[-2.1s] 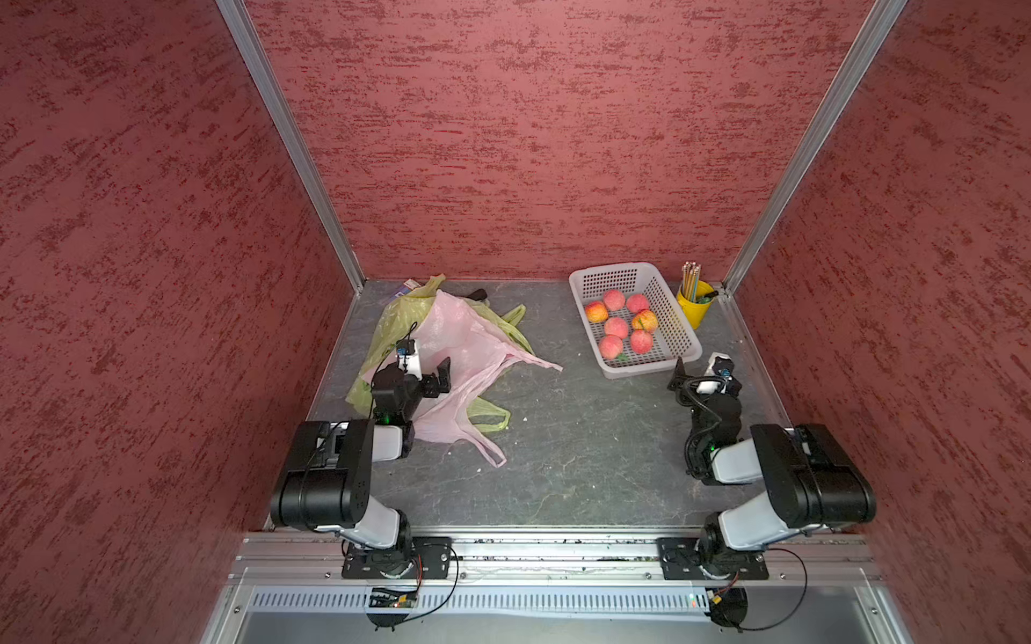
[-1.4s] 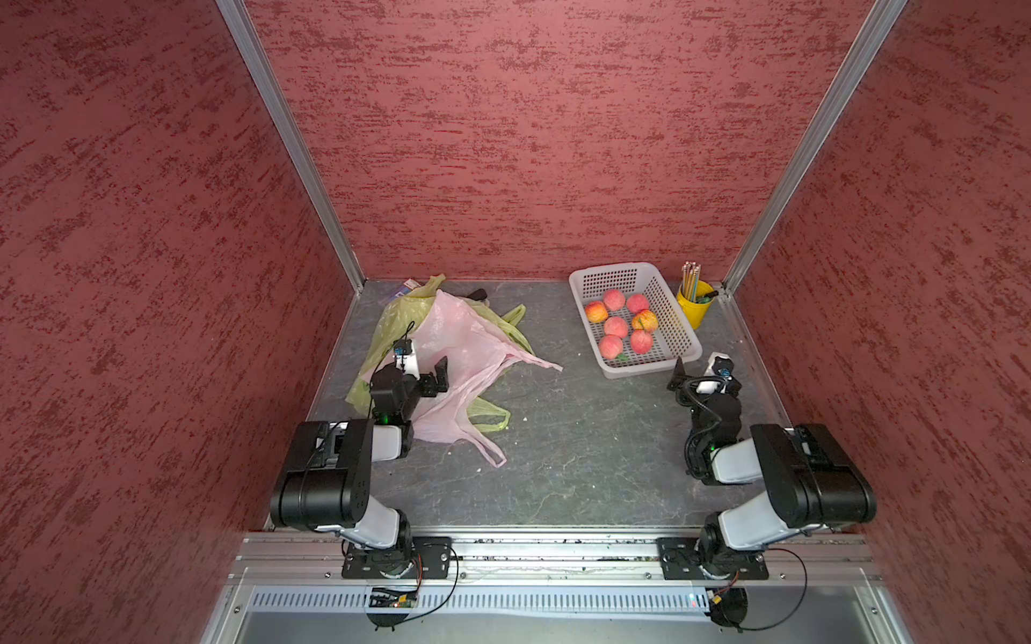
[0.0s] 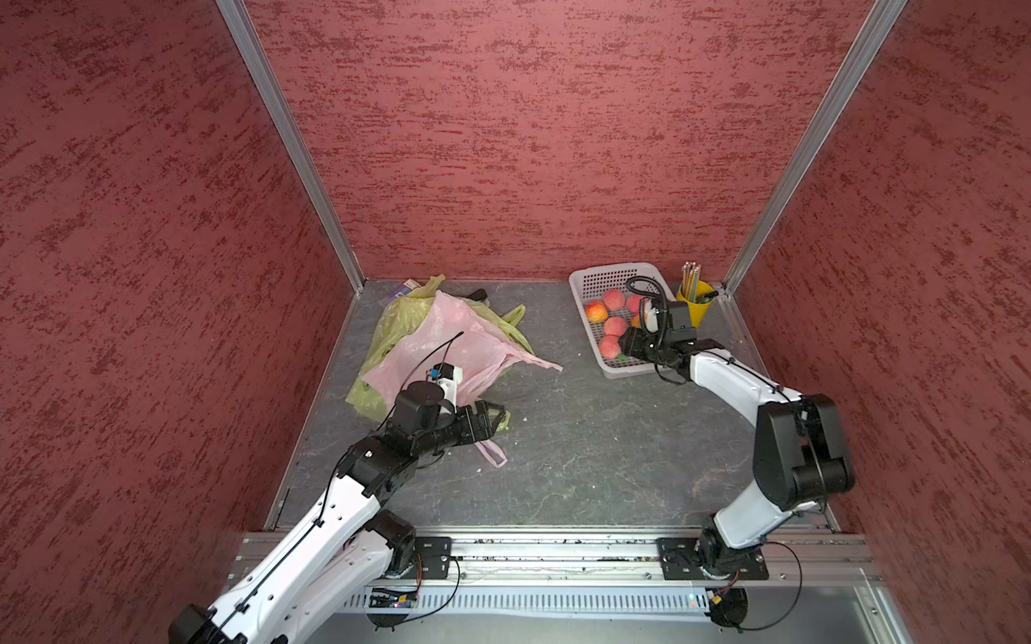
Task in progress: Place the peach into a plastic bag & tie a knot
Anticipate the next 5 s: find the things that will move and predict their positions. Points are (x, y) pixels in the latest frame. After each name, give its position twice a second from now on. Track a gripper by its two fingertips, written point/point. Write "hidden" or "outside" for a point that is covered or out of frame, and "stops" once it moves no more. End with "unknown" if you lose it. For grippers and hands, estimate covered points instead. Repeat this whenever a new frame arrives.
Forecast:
pink plastic bag: (456, 370) (456, 370) (456, 370) (456, 370) (453, 372) (457, 376) (491, 379) (510, 384) (513, 385) (517, 387) (522, 385)
white plastic basket: (633, 319) (633, 327) (640, 352) (641, 359) stops
pink peach: (615, 327) (615, 333) (621, 361) (623, 368) (622, 369) (622, 369) (622, 369) (622, 369) (615, 357) (604, 337) (580, 335)
pink peach: (611, 346) (612, 354) (613, 382) stops
pink peach: (614, 299) (614, 304) (619, 328) (620, 335) (621, 335) (622, 335) (622, 335) (622, 335) hidden hidden hidden
pink peach: (636, 303) (636, 308) (644, 333) (646, 339) (647, 341) (648, 341) hidden hidden hidden hidden hidden
orange-yellow peach: (596, 312) (598, 319) (600, 343) stops
orange-yellow peach: (644, 320) (644, 327) hidden hidden (652, 362) hidden hidden hidden hidden hidden (652, 364)
robot's left gripper: (475, 415)/(503, 410) (456, 397)/(491, 394) (455, 392)/(488, 395) (457, 384)/(482, 387) (463, 383)/(474, 385) (462, 365)/(462, 365) (497, 350)/(497, 350) (519, 364)/(519, 364) (522, 359)/(522, 359) (527, 360)/(527, 360) (541, 361)/(541, 361)
robot's right gripper: (621, 338)/(640, 344) (620, 356)/(637, 359) (619, 391)/(635, 394) (618, 394)/(640, 400) (618, 374)/(652, 385) (613, 378)/(634, 384) (603, 346)/(631, 351) (605, 362)/(635, 367) (607, 369)/(633, 373) (611, 335)/(631, 339) (561, 340)/(572, 340)

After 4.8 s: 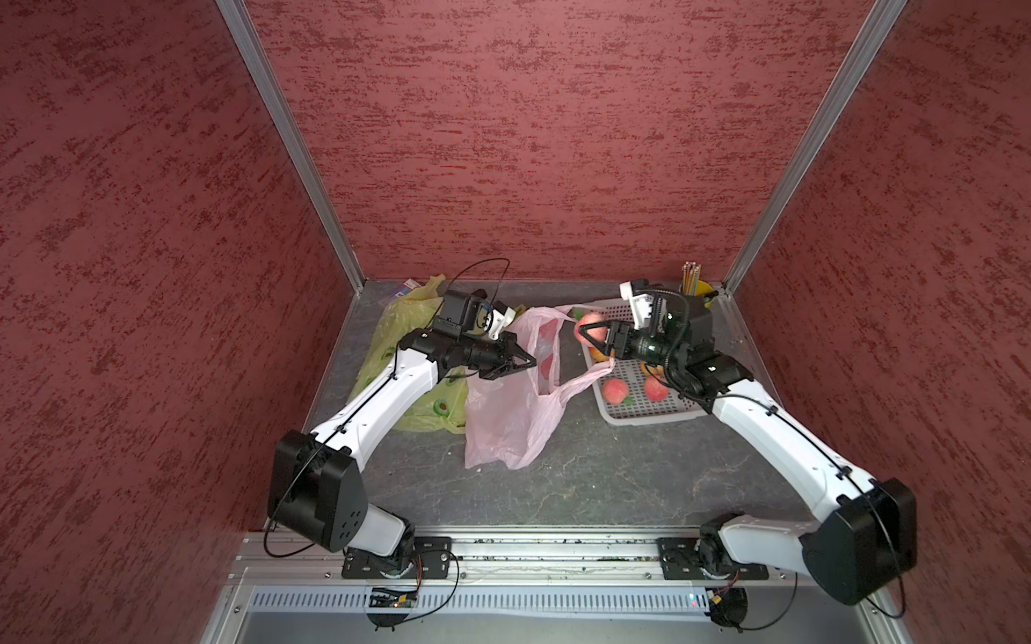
pink peach: (591, 327) (559, 351) (551, 377) hidden hidden (520, 396) (520, 396) (520, 396) hidden hidden hidden
pink peach: (614, 390) (614, 390) (614, 390) (614, 390) (614, 390) (614, 390) (619, 383) (642, 359) (605, 336) (567, 359) hidden
robot's right gripper: (582, 329)/(595, 330) (549, 352)/(561, 353) (548, 350)/(568, 355) (586, 339)/(611, 341) (611, 370)/(638, 376) (603, 391)/(631, 396) (607, 384)/(625, 388) (630, 353)/(650, 356) (594, 338)/(608, 337) (558, 358)/(574, 358) (564, 349)/(585, 349)

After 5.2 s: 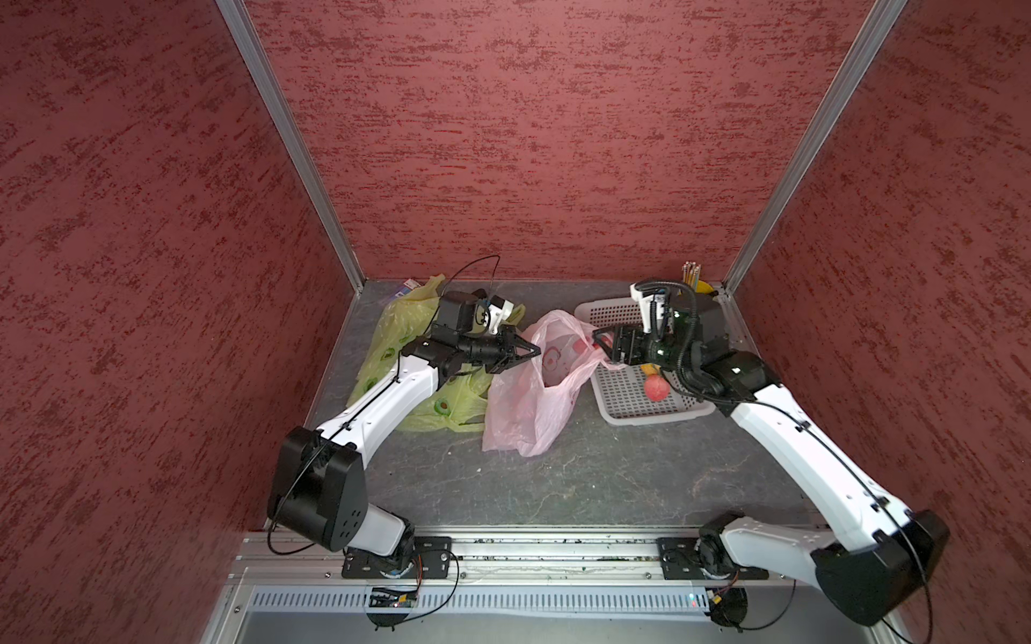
pink peach: (656, 388) (656, 388) (656, 388) (652, 380) (634, 328) (570, 345) (554, 386) stops
robot's right gripper: (591, 335)/(616, 334) (644, 349)/(675, 358) (639, 379)/(670, 387) (641, 377)/(660, 382) (636, 310)/(652, 314) (561, 336)/(573, 336) (543, 352)/(565, 354) (580, 335)/(606, 335) (585, 366)/(610, 369) (580, 352)/(598, 356) (585, 350)/(587, 351)

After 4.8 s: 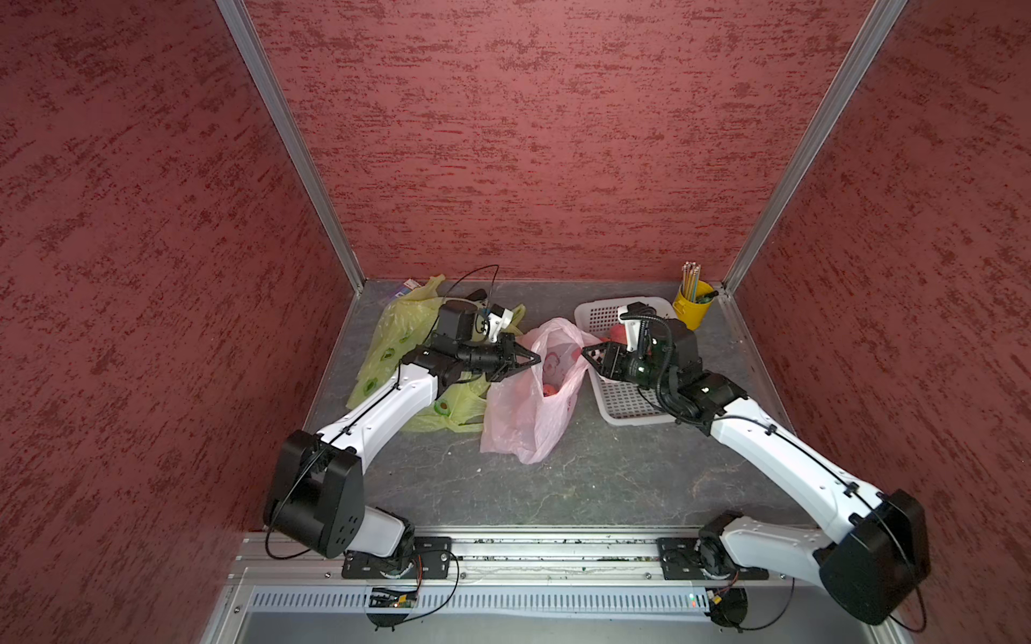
pink plastic bag: (535, 390) (538, 383) (555, 361) (544, 376) (547, 375) (544, 387) (548, 389) stops
pink peach: hidden hidden (549, 395) (532, 409) (536, 409) (525, 419) stops
pink peach: (549, 393) (549, 388) (537, 371) (524, 383) (528, 383) (523, 393) (530, 391) stops
robot's left gripper: (539, 360)/(539, 360) (524, 361)/(535, 351) (552, 315)/(567, 324) (571, 307)/(584, 320) (585, 326)/(591, 333) (588, 339)/(588, 339) (579, 345)/(579, 345) stops
robot's right gripper: (582, 351)/(592, 353) (580, 332)/(580, 332) (568, 310)/(568, 310) (564, 314)/(564, 314) (560, 310)/(560, 310) (560, 308)/(560, 308) (574, 303)/(596, 305) (630, 321)/(654, 331) (633, 320)/(647, 329) stops

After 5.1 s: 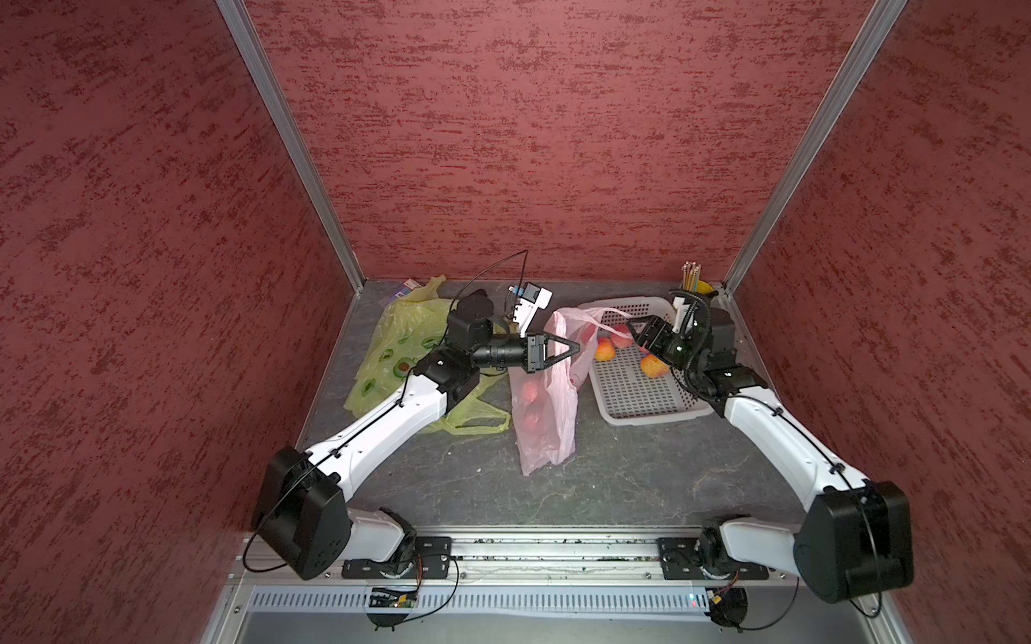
pink plastic bag: (553, 386) (553, 386) (553, 386) (546, 378) (531, 389) (523, 408) (520, 414) (508, 401) (493, 395) (491, 409) (489, 409)
pink peach: (532, 391) (532, 391) (532, 391) hidden hidden (538, 414) (540, 419) hidden hidden hidden hidden
robot's left gripper: (578, 348)/(578, 348) (578, 348)/(578, 348) (577, 352)/(577, 352) (524, 345)/(524, 345) (541, 331)/(541, 331) (555, 352)/(561, 355) (548, 361)/(548, 361) (533, 338)/(533, 338) (540, 310)/(540, 310) (552, 313)/(552, 313) (555, 311)/(555, 311)
robot's right gripper: (629, 321)/(646, 333) (630, 324)/(643, 334) (633, 324)/(633, 324) (629, 290)/(629, 290) (550, 332)/(550, 332) (547, 340)/(547, 340) (548, 342)/(548, 342) (565, 339)/(588, 321) (543, 336)/(558, 304) (502, 365)/(505, 335) (491, 369)/(488, 354)

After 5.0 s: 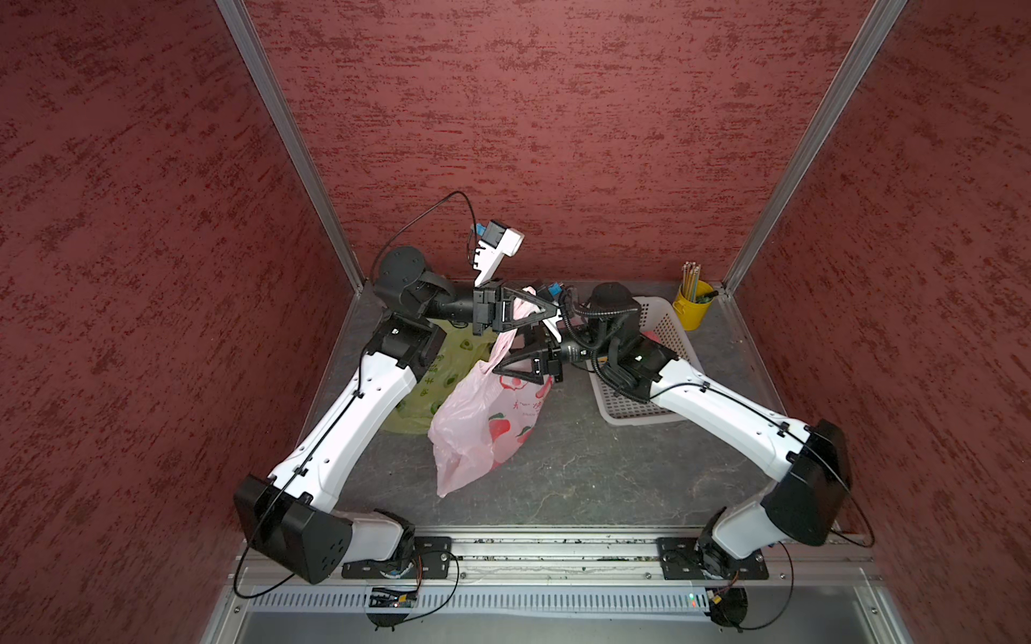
pink plastic bag: (488, 411) (505, 387) (514, 367) (509, 367) (512, 369) (519, 371) (520, 374) (521, 374) (524, 377) (529, 384) (533, 391)
robot's left gripper: (555, 311)/(555, 311) (512, 285)/(511, 292) (505, 311)/(516, 319) (508, 308)/(522, 315) (521, 308)/(522, 308) (513, 317)/(513, 317) (512, 316)/(512, 316) (512, 316)/(512, 316) (513, 321)/(513, 321) (528, 328)/(528, 328) (564, 343)/(566, 344)
robot's right gripper: (492, 368)/(489, 351) (499, 350)/(499, 350) (502, 319)/(502, 319) (501, 324)/(501, 324) (498, 330)/(498, 330) (556, 308)/(581, 301) (615, 331)/(649, 330) (628, 337)/(653, 340) (631, 326)/(631, 326) (594, 311)/(594, 311) (559, 334)/(559, 333)

